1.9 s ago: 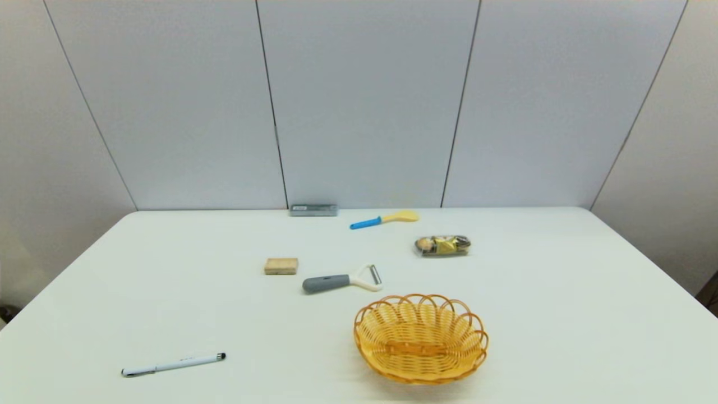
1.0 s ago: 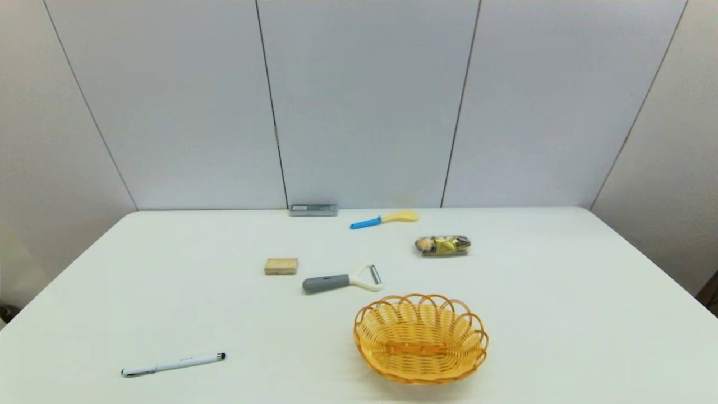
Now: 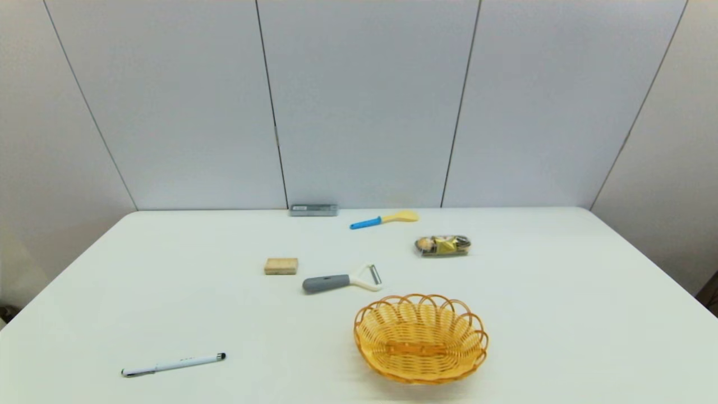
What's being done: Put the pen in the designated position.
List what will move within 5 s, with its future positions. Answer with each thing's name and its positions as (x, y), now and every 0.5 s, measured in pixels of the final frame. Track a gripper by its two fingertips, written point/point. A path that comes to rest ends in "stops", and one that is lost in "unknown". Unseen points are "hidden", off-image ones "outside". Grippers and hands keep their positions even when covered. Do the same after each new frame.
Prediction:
robot's left gripper: outside (63, 344)/(128, 398) (134, 329)/(167, 401) (151, 321)/(168, 393) (174, 310)/(183, 379) (184, 348)/outside (183, 342)/outside (185, 343)/outside (184, 357)/outside (182, 365)/outside (182, 349)/outside

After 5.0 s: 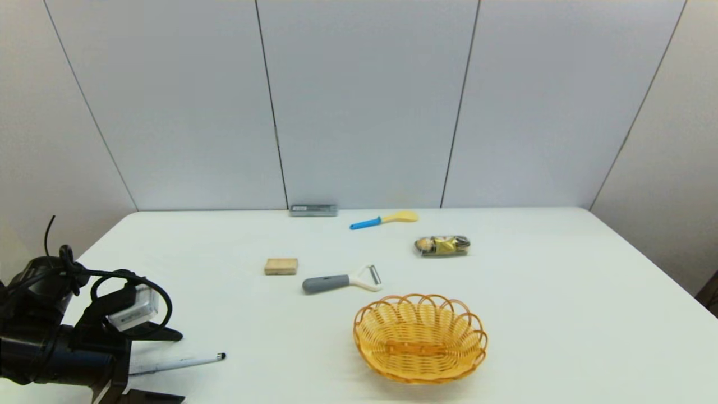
white pen with black tip: (174, 365) (174, 365) (174, 365) (174, 365) (174, 365) (172, 362) (173, 347) (196, 308) (227, 288) (257, 285) (299, 276)
robot's left gripper: (182, 349)/outside (181, 338)/(184, 394) (180, 344)/(183, 402) (179, 352)/outside (178, 364)/(179, 397) (178, 372)/(178, 376) (180, 347)/(180, 351) (201, 305)/(201, 309) (239, 287)/(239, 290) (264, 286)/(264, 290) (306, 276)/(306, 280)

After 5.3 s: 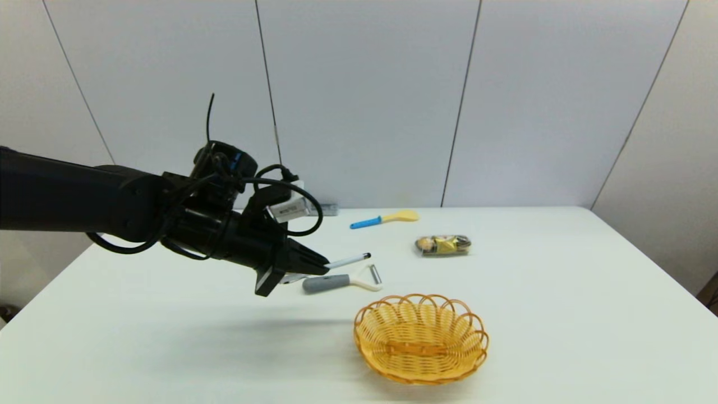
white pen with black tip: (325, 268) (353, 267) (380, 266) (393, 273) (399, 276) (399, 276) (398, 277) (396, 282) (396, 286) stops
robot's left gripper: (331, 269)/(332, 273) (368, 263)/(369, 267) (388, 267)/(389, 270) (402, 276)/(403, 279) (406, 276)/(407, 279) (405, 278)/(406, 282) (405, 279)/(406, 282) (403, 283)/(404, 286) (399, 274)/(407, 297) (386, 242)/(400, 276) (347, 195)/(365, 232)

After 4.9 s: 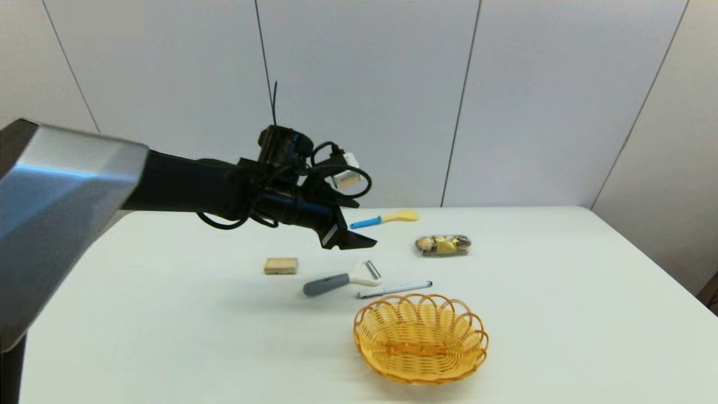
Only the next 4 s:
robot's left gripper: (362, 208)/(379, 245) (272, 173)/(300, 213) (122, 217)/(176, 267) outside/(82, 362) outside outside outside stops

